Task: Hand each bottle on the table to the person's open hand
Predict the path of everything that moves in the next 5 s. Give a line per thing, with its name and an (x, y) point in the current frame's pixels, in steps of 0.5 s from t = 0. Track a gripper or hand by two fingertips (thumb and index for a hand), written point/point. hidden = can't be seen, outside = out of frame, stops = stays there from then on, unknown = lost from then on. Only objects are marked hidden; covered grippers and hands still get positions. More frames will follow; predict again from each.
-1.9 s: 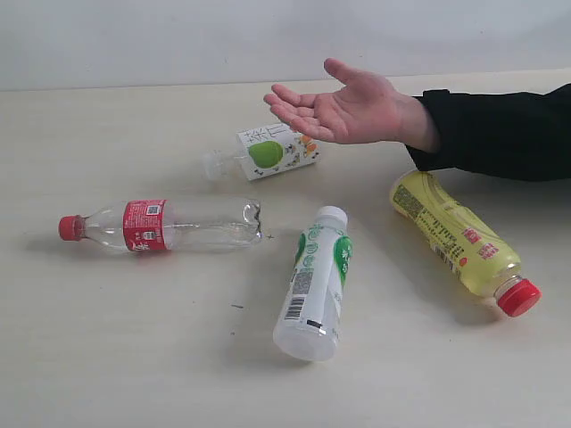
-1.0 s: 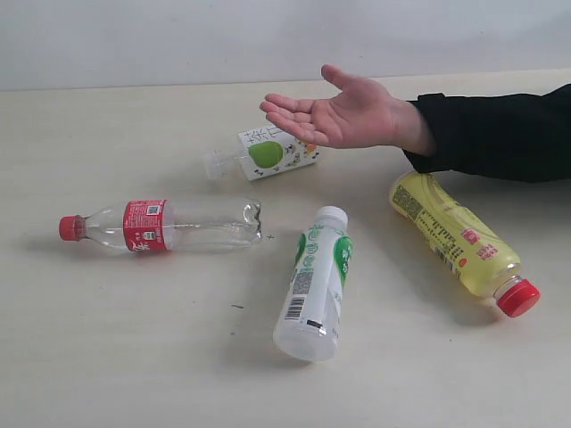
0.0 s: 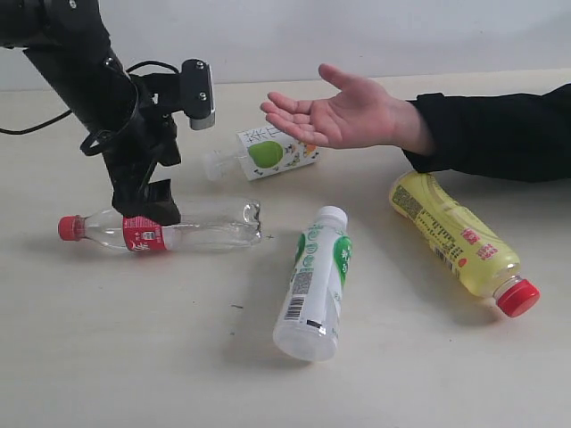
clear cola bottle with red label: (167, 225) (167, 225) (165, 234) (190, 141) (322, 89) (329, 88) (330, 95) (336, 93) (335, 82) (368, 57) (443, 45)
person's hand: (321, 67)/(269, 95) (320, 68)/(269, 95) (320, 68)/(269, 95) (320, 68)/(269, 95) (320, 68)/(269, 94) (322, 68)/(268, 95) (322, 66)/(266, 103) (320, 60)/(265, 118) (323, 56)/(267, 113) (348, 37)/(290, 90) (407, 22)/(354, 78)
robot's left gripper: (172, 161)/(169, 217) (175, 192)/(172, 245) (178, 213)/(174, 262) (198, 130)/(210, 167) (303, 73)/(349, 46) (315, 81)/(343, 38) (307, 96)/(351, 32) (291, 81)/(335, 17) (231, 38)/outside (229, 47)/(289, 6) (258, 112)/(300, 109)

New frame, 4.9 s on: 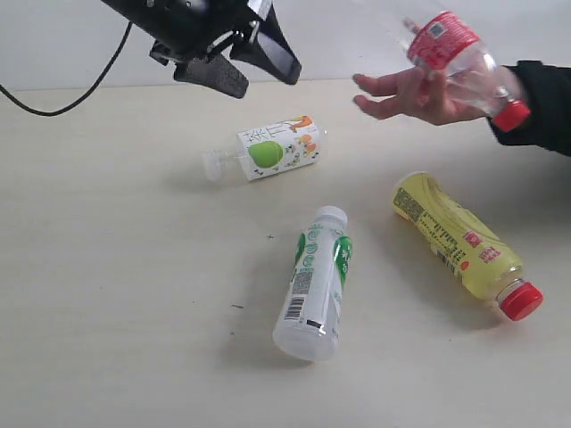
white bottle with green label: (315, 285) (315, 285) (315, 285) (315, 285) (315, 285) (303, 285) (325, 221) (348, 107) (319, 80) stops
person's hand: (407, 22)/(354, 78) outside outside outside outside outside (308, 61)/(261, 88) (314, 71)/(260, 91) (318, 70)/(263, 89) (322, 70)/(264, 91) (324, 70)/(264, 92)
robot's left gripper: (247, 94)/(295, 84) (261, 172)/(309, 199) (283, 186)/(344, 210) (273, 215)/(351, 238) (278, 249)/(349, 274) (279, 265)/(341, 289) (288, 233)/(342, 251) (336, 85)/(403, 70) (290, 106)/(341, 86) (298, 103)/(344, 82) (296, 90)/(341, 69)

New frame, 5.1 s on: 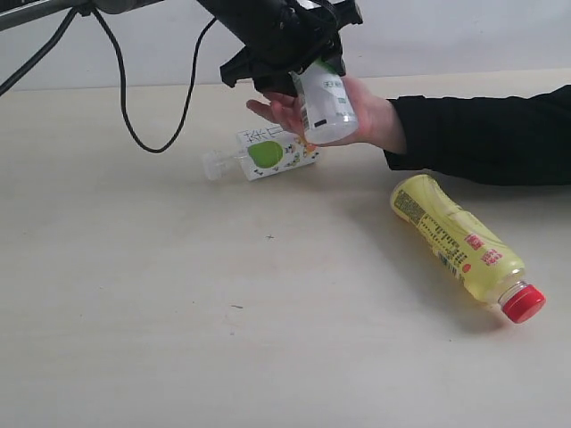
white bottle with green label: (319, 78) (319, 86) (348, 72) hidden hidden hidden hidden hidden hidden hidden hidden
clear bottle with fruit label: (268, 150) (268, 150) (268, 150) (268, 150) (268, 150) (268, 150) (268, 150) (267, 149) (278, 107) (280, 81) (282, 67)
person's hand: (324, 70)/(264, 92) (327, 68)/(256, 94) (359, 54)/(310, 75) outside outside outside outside outside (534, 6)/(544, 52) (421, 33)/(406, 53) (337, 73)/(302, 87)
robot's left gripper: (296, 89)/(341, 69) (281, 90)/(331, 67) (250, 75)/(302, 58) (217, 67)/(258, 93) (235, 99)/(271, 142) (246, 124)/(278, 166) (244, 128)/(276, 170) (244, 137)/(274, 179) (251, 113)/(277, 139) (254, 87)/(293, 100) (252, 70)/(296, 74)

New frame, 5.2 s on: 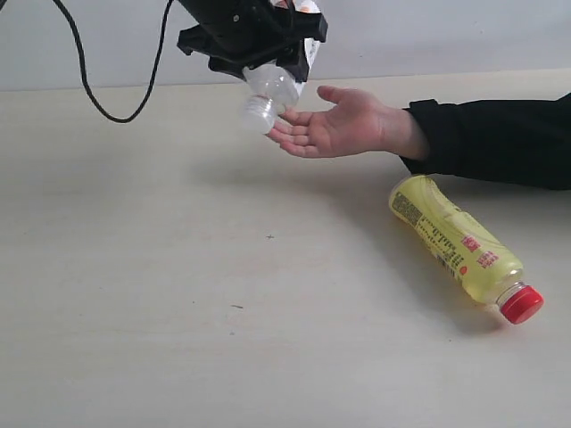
clear bottle with fruit label: (284, 62) (309, 89) (319, 99) (363, 58) hidden hidden hidden hidden hidden hidden hidden
person's hand: (319, 90)/(278, 109) (326, 88)/(276, 111) (334, 84)/(277, 109) (382, 49)/(325, 63) outside outside outside outside outside outside outside
robot's left gripper: (259, 78)/(306, 75) (297, 101)/(343, 87) (292, 120)/(359, 95) (261, 77)/(335, 57) (257, 115)/(329, 137) (314, 152)/(385, 188) (350, 230)/(367, 243) (142, 188)/(143, 188) outside outside outside

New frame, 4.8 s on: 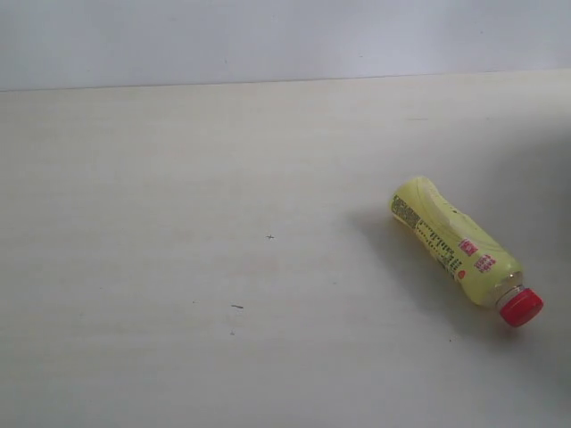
yellow bottle with red cap: (462, 248) (462, 248) (462, 248) (462, 248) (462, 248) (462, 248) (462, 248) (467, 246) (458, 196) (415, 122) (358, 66)
person's hand: outside outside outside outside outside (328, 51)/(309, 49) (320, 69)/(280, 68) (321, 67)/(283, 66) (319, 73)/(282, 74) (318, 77)/(280, 82) (318, 78)/(278, 85)
robot's right gripper: outside outside outside (459, 142)/(500, 127) (427, 228)/(475, 212) (428, 188)/(483, 170) (417, 243)/(472, 221) (431, 259)/(485, 234) (425, 267)/(471, 250) (385, 101)/(436, 93) (313, 79)/(356, 86)

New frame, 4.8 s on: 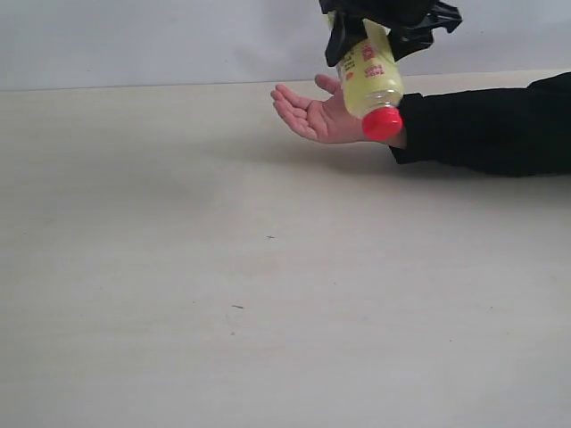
yellow bottle with red cap: (366, 63) (350, 69) (335, 75) (330, 85) (390, 78) hidden hidden hidden hidden hidden hidden
person's hand: (317, 78)/(277, 86) (319, 77)/(278, 84) (323, 77)/(280, 82) (344, 81)/(299, 84) (408, 73)/(365, 80) outside outside outside outside outside outside
robot's right gripper: (326, 62)/(372, 67) (309, 84)/(349, 91) (305, 76)/(349, 84) (301, 53)/(352, 62) (347, 1)/(365, 2) outside (482, 62)/(483, 62) outside outside outside outside

